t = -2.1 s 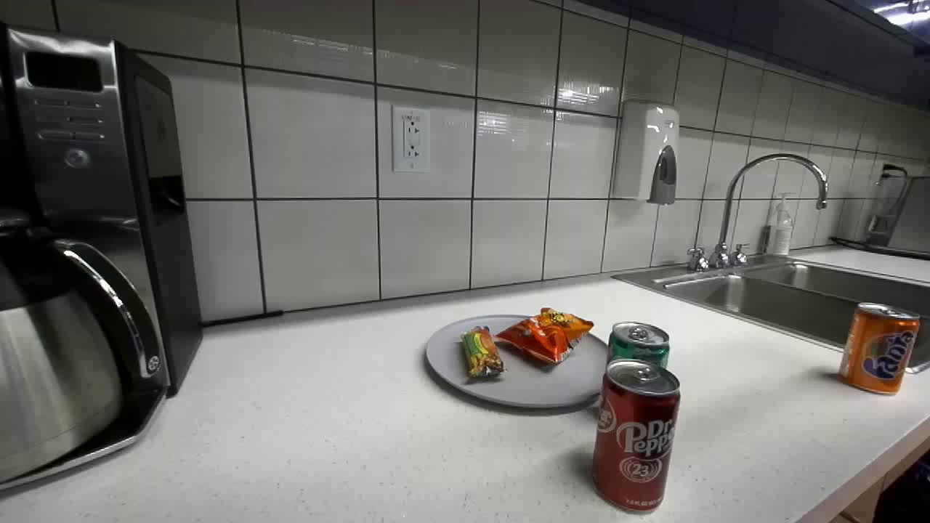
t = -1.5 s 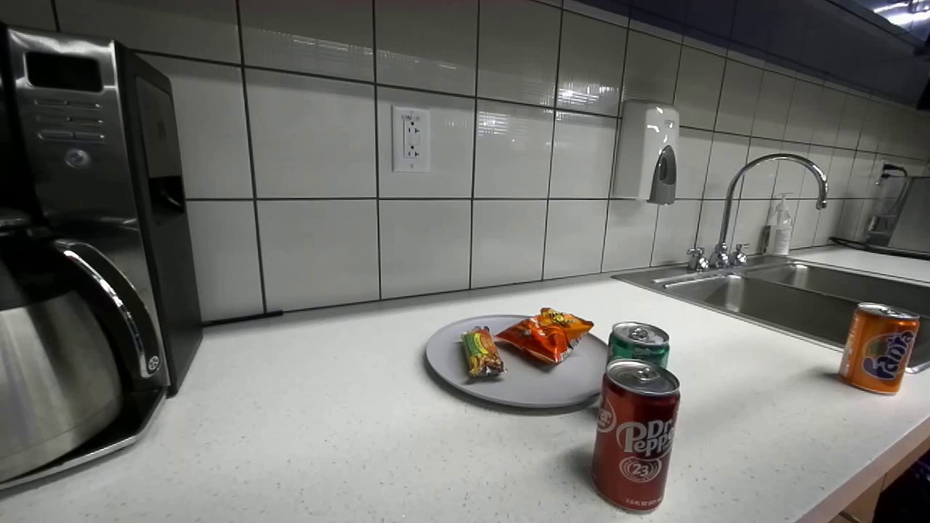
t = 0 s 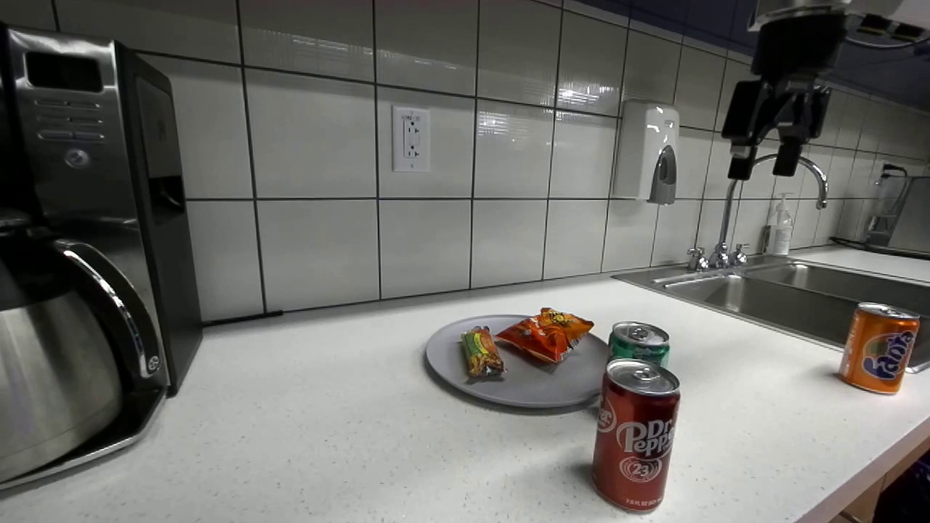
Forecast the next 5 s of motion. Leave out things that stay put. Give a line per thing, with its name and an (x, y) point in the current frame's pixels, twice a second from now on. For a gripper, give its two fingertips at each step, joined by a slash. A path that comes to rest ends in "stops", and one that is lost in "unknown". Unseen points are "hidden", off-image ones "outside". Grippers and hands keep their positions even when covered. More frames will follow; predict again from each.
gripper: (780, 175)/(742, 180) (707, 196)/(680, 198) (664, 211)/(638, 215) (632, 216)/(601, 221) (593, 228)/(558, 233) (561, 239)/(522, 245) (530, 264)/(489, 272) (509, 273)/(466, 280) (508, 273)/(465, 279) (497, 273)/(448, 278) (481, 288)/(422, 290)

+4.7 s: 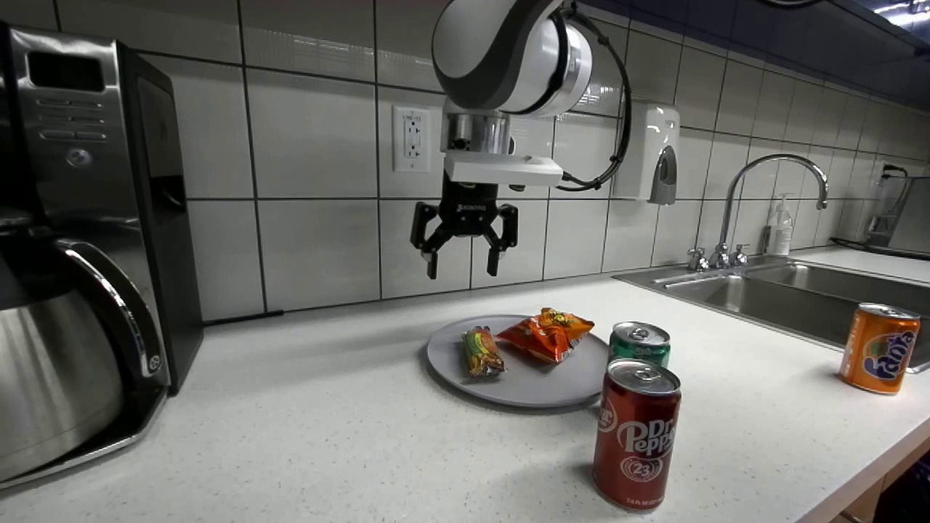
small green and yellow snack packet: (481, 352) (481, 352) (481, 352) (481, 352) (481, 352) (481, 352) (481, 352) (477, 352) (466, 344) (453, 324) (436, 314)
gripper: (489, 274)/(435, 278) (486, 298)/(428, 299) (497, 310)/(438, 311) (500, 326)/(439, 326) (503, 334)/(442, 332) (505, 336)/(445, 334) (503, 342)/(444, 339) (491, 349)/(455, 347) (484, 346)/(457, 345) (467, 319)/(441, 318) (444, 313)/(421, 313)

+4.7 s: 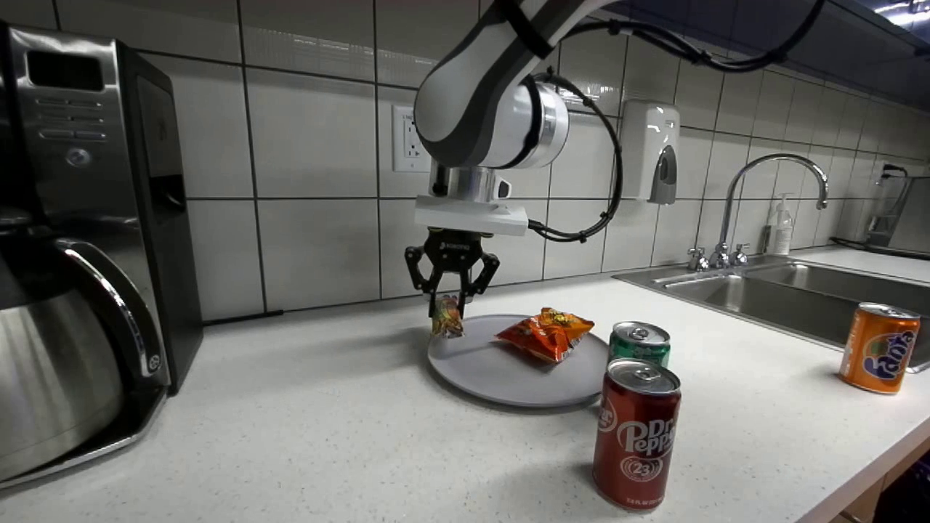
small green and yellow snack packet: (448, 315) (426, 313) (405, 311) (391, 312) stops
gripper: (458, 317)/(433, 316) (429, 306)/(406, 305) (406, 311)/(383, 311) (406, 306)/(374, 305) (413, 293)/(363, 291) (411, 284)/(360, 281) (410, 283)/(359, 280) (411, 291)/(359, 289) (409, 292)/(355, 290) (425, 289)/(370, 287) (447, 281)/(391, 277)

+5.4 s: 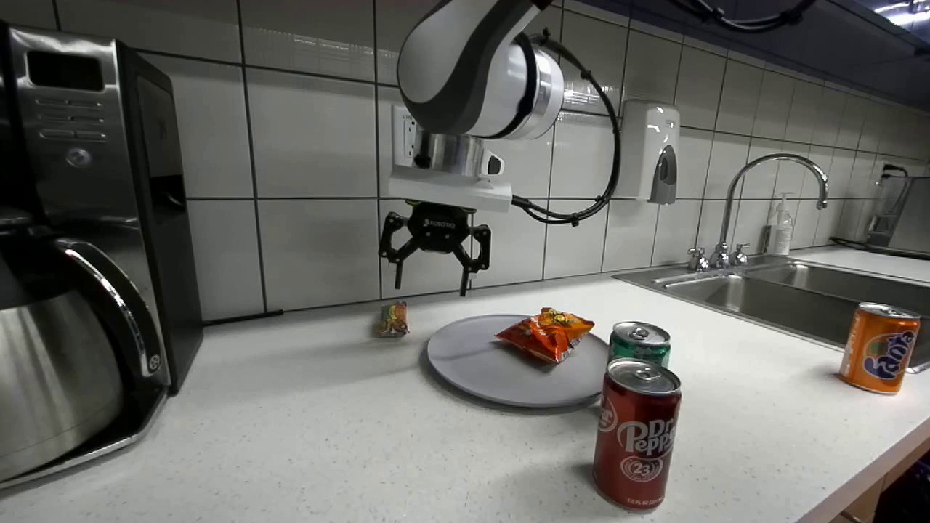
gripper: (459, 293)/(400, 288) (474, 298)/(414, 291) (487, 296)/(427, 289) (506, 295)/(446, 290) (523, 304)/(465, 298) (540, 311)/(483, 303) (562, 310)/(506, 303) (576, 309)/(520, 301) (577, 313)/(521, 306) (578, 319)/(523, 312) (569, 324)/(530, 319)

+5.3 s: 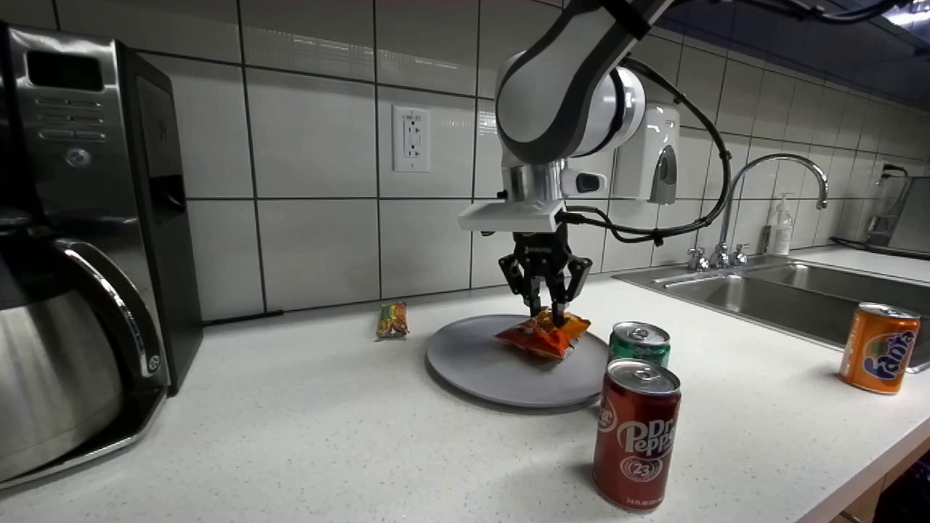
orange chip bag: (545, 334) (543, 332) (539, 326) (541, 320) (550, 312) (562, 303) (579, 297) (605, 293) (637, 290) (661, 294) (660, 304)
gripper: (558, 325)/(537, 322) (545, 320)/(544, 320) (542, 314)/(541, 314) (541, 309)/(541, 309) (554, 297)/(554, 297) (565, 292)/(564, 292) (580, 283)/(579, 283) (607, 284)/(606, 284) (642, 276)/(642, 276) (666, 283)/(665, 283) (666, 293)/(665, 293)

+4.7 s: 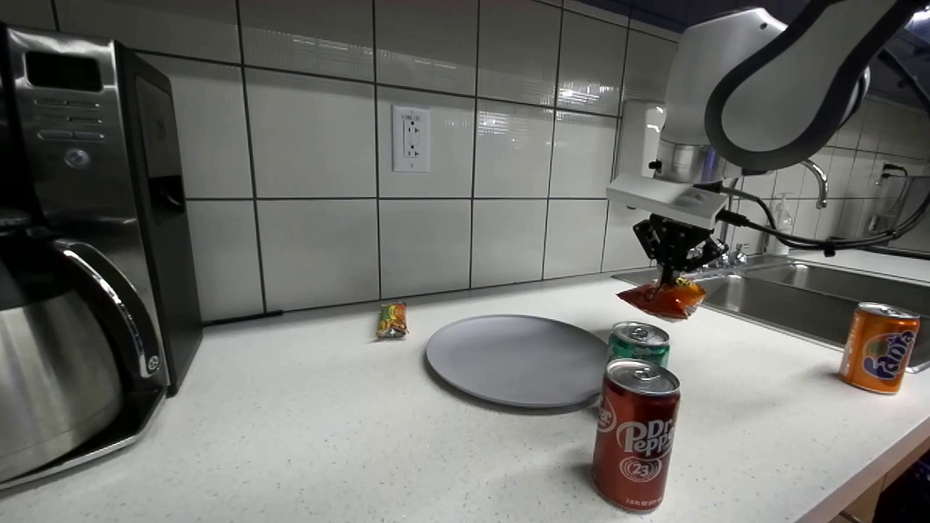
orange chip bag: (663, 298) (659, 310) (663, 325) stops
gripper: (667, 287)/(667, 287) (663, 299)/(661, 298) (671, 298)/(639, 283) (685, 293)/(631, 267) (700, 289)/(637, 263) (725, 286)/(656, 263) (761, 282)/(686, 263) (806, 281)/(721, 262) (830, 277)/(739, 258) (832, 282)/(741, 263) (856, 284)/(763, 265)

